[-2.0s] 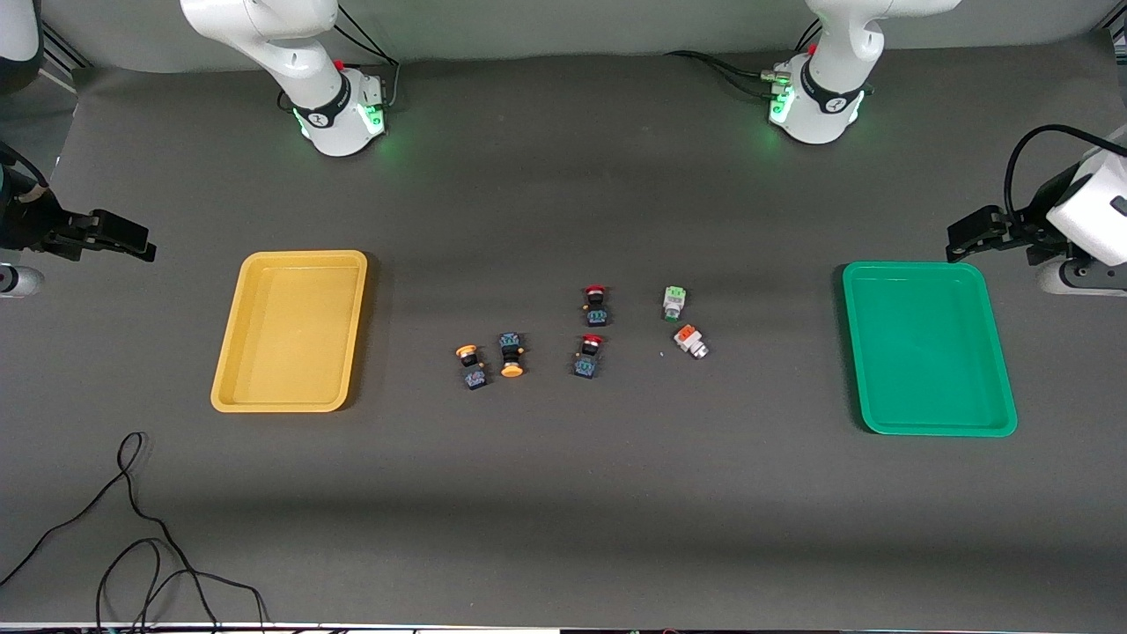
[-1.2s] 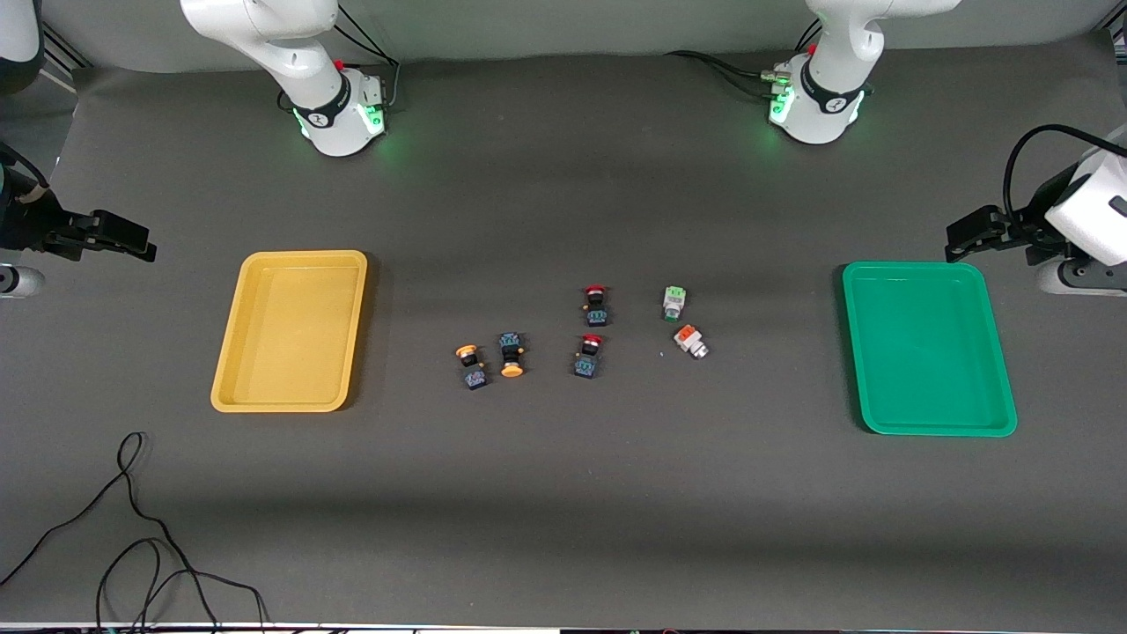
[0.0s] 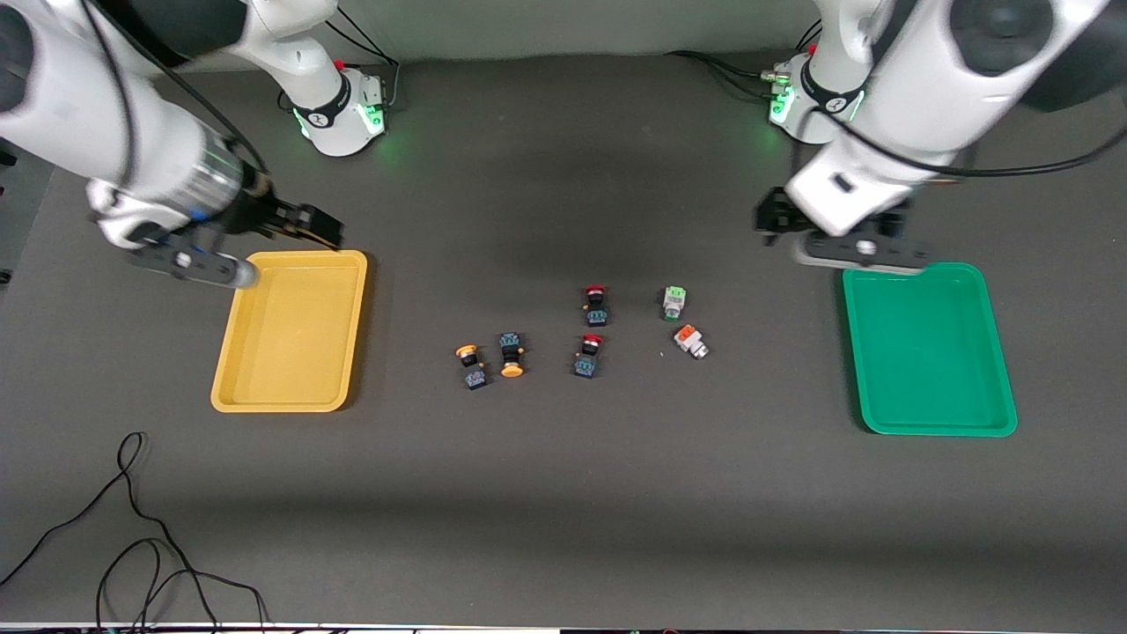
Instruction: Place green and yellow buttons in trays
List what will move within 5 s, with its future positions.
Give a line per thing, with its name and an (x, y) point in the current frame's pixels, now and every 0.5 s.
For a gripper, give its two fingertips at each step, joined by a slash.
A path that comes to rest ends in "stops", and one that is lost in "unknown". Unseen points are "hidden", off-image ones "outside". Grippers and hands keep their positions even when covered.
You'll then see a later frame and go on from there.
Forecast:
yellow push button with black body: (472, 366) (472, 366) (472, 366) (472, 366) (472, 366) (472, 366) (436, 368) (339, 354) (307, 349) (316, 350) (319, 350)
white button with green block: (673, 303) (673, 303) (673, 303) (673, 303) hidden hidden hidden (866, 275) (883, 296) (910, 331) (901, 351)
robot's left gripper: (770, 240)/(839, 247) (675, 220)/(736, 228) (658, 254)/(711, 263) (658, 285)/(705, 291) (654, 297)/(697, 303) (660, 303)/(685, 306) (659, 293)/(679, 294) (762, 261)/(787, 261) (938, 280)/(964, 282) (913, 333)/(935, 334) (890, 345)/(911, 343)
robot's right gripper: (277, 234)/(337, 245) (379, 302)/(432, 314) (437, 342)/(483, 351) (439, 368)/(484, 368) (449, 369)/(493, 368) (453, 371)/(486, 369) (427, 369)/(446, 370) (312, 342)/(334, 345) (293, 352)/(313, 352) (304, 349)/(324, 350) (267, 332)/(317, 333)

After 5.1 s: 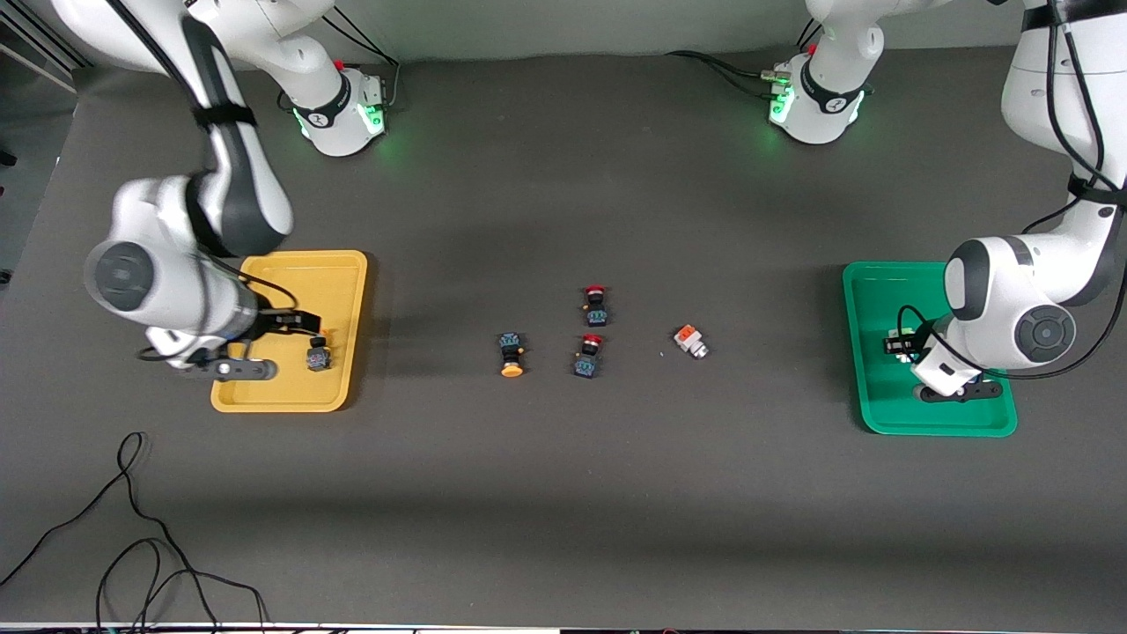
yellow push button with black body: (511, 354) (511, 354) (511, 354) (511, 354) (511, 354) (511, 354) (498, 353) (459, 347) (339, 320) (255, 333) (240, 345)
white button with orange block: (690, 340) (690, 340) (690, 340) (690, 340) (690, 340) (690, 340) hidden hidden hidden hidden (981, 322)
robot's left gripper: (889, 346)/(910, 343) (911, 346)/(951, 340) (940, 339)/(1000, 330) (804, 350)/(860, 338) (696, 342)/(742, 316) (683, 343)/(719, 314) (672, 348)/(707, 321) (677, 346)/(698, 331) (687, 334)/(704, 323) (748, 284)/(770, 274) (956, 311)/(981, 307)
robot's right gripper: (260, 330)/(311, 331) (272, 321)/(325, 324) (394, 326)/(446, 334) (477, 356)/(523, 362) (482, 368)/(526, 374) (490, 362)/(532, 367) (503, 366)/(519, 368) (454, 356)/(472, 360) (330, 332)/(348, 335) (247, 347)/(265, 346) (231, 360)/(249, 359)

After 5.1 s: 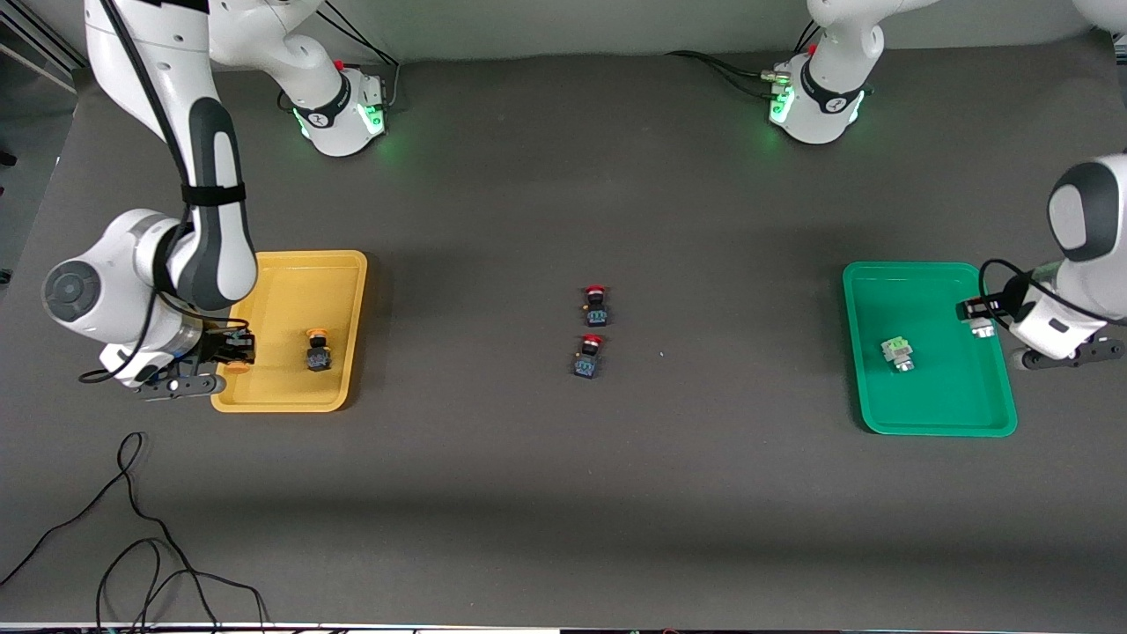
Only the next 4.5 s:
yellow push button with black body: (238, 347) (266, 356) (276, 359) stops
white button with orange block: (981, 322) (960, 351) stops
robot's left gripper: (961, 314)/(985, 310) (944, 344)/(966, 341) (947, 352)/(977, 348) (977, 349)/(1033, 343) (1011, 296)/(1084, 293) (1014, 251)/(1094, 250) (948, 241)/(1027, 243) (946, 255)/(1022, 257) (954, 260)/(1031, 262) (956, 261)/(1034, 262)
robot's right gripper: (232, 360)/(250, 359) (262, 366)/(278, 364) (245, 371)/(285, 365) (151, 339)/(202, 329) (15, 270)/(88, 259) (33, 258)/(104, 257) (50, 261)/(121, 260) (36, 282)/(107, 277) (29, 258)/(101, 254) (75, 233)/(143, 229)

